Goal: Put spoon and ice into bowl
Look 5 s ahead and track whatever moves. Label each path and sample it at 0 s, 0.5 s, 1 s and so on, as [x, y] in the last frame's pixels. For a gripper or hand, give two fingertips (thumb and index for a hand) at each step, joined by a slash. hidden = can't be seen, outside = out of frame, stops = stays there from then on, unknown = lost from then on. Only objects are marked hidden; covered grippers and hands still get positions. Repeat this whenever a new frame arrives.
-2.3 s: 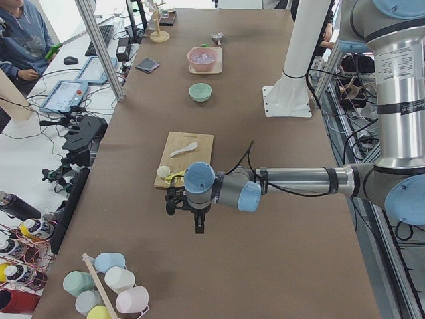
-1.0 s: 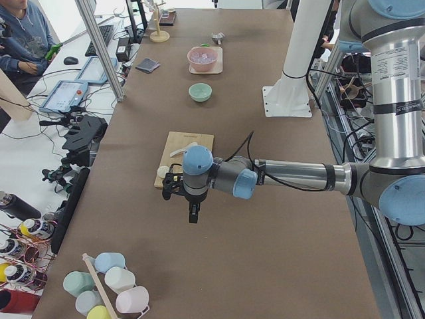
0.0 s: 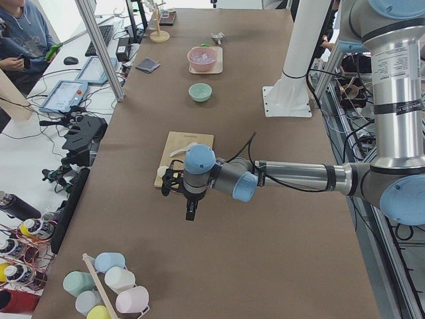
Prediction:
clear ice cube: [206, 58] [206, 58] [206, 58] [206, 58] [206, 58] [206, 58] [206, 58] [205, 55] [203, 64] [201, 72] [199, 81]
left gripper: [190, 221]/[190, 218] [179, 199]/[180, 196] [173, 175]/[174, 173] [173, 150]/[174, 148] [174, 147]/[175, 145] [175, 145]/[175, 143] [175, 146]/[175, 144] [175, 147]/[176, 145] [178, 149]/[178, 147] [180, 150]/[180, 148] [183, 151]/[183, 149]
right gripper: [214, 8]/[214, 7] [211, 14]/[211, 12] [208, 23]/[208, 22] [207, 39]/[207, 37] [207, 49]/[207, 47] [206, 56]/[206, 54] [206, 58]/[206, 56] [205, 56]/[205, 54] [203, 64]/[203, 62] [201, 73]/[201, 71] [199, 82]/[199, 80]
human hand on the left: [19, 58]/[24, 62] [25, 47]/[31, 50] [27, 41]/[35, 43] [24, 44]/[31, 46] [24, 44]/[31, 46] [24, 44]/[31, 46] [25, 45]/[31, 48] [25, 45]/[31, 47] [25, 49]/[31, 52] [26, 53]/[30, 56] [27, 57]/[30, 61]
human hand on the right: [52, 53]/[50, 58] [43, 45]/[39, 51] [36, 39]/[33, 45] [33, 37]/[35, 43] [32, 39]/[31, 45] [33, 41]/[30, 47] [35, 42]/[31, 47] [35, 42]/[31, 47] [39, 44]/[38, 49] [44, 46]/[45, 52] [50, 48]/[52, 54]

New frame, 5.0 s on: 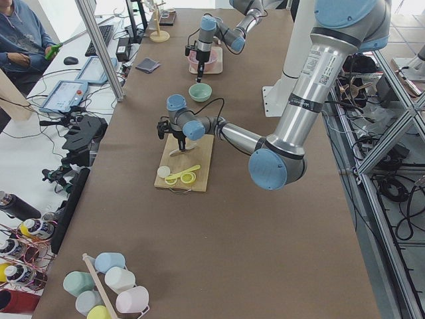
white spoon: [185, 149] [182, 141] [184, 115] [189, 97] [194, 93] hidden hidden hidden [195, 94] stops
clear ice cube: [199, 82] [198, 85] [199, 92] [200, 96] [200, 96] hidden hidden hidden [200, 96] stops
left gripper: [183, 152]/[183, 149] [181, 143]/[181, 141] [183, 118]/[184, 116] [188, 99]/[189, 97] [193, 92]/[194, 90] [183, 116]/[182, 112] [172, 142]/[168, 138] [176, 171]/[171, 168] [179, 200]/[174, 198] [181, 207]/[175, 205] [181, 210]/[175, 208]
right gripper: [199, 82]/[199, 80] [198, 86]/[198, 84] [198, 72]/[198, 70] [199, 53]/[199, 51] [202, 38]/[202, 36] [203, 31]/[203, 29] [205, 24]/[205, 22] [203, 19]/[204, 17] [202, 14]/[202, 13] stops
human hand on the left: [27, 57]/[30, 61] [29, 58]/[32, 62] [30, 59]/[34, 63] [31, 60]/[35, 64] [33, 61]/[36, 64] [44, 56]/[48, 59] [54, 50]/[59, 52] [54, 50]/[59, 52] [54, 50]/[59, 51] [52, 46]/[57, 47] [50, 42]/[54, 43]
human hand on the right: [50, 49]/[52, 54] [53, 49]/[52, 55] [54, 50]/[51, 57] [54, 51]/[51, 57] [54, 51]/[51, 57] outside outside outside outside outside [58, 32]/[60, 43]

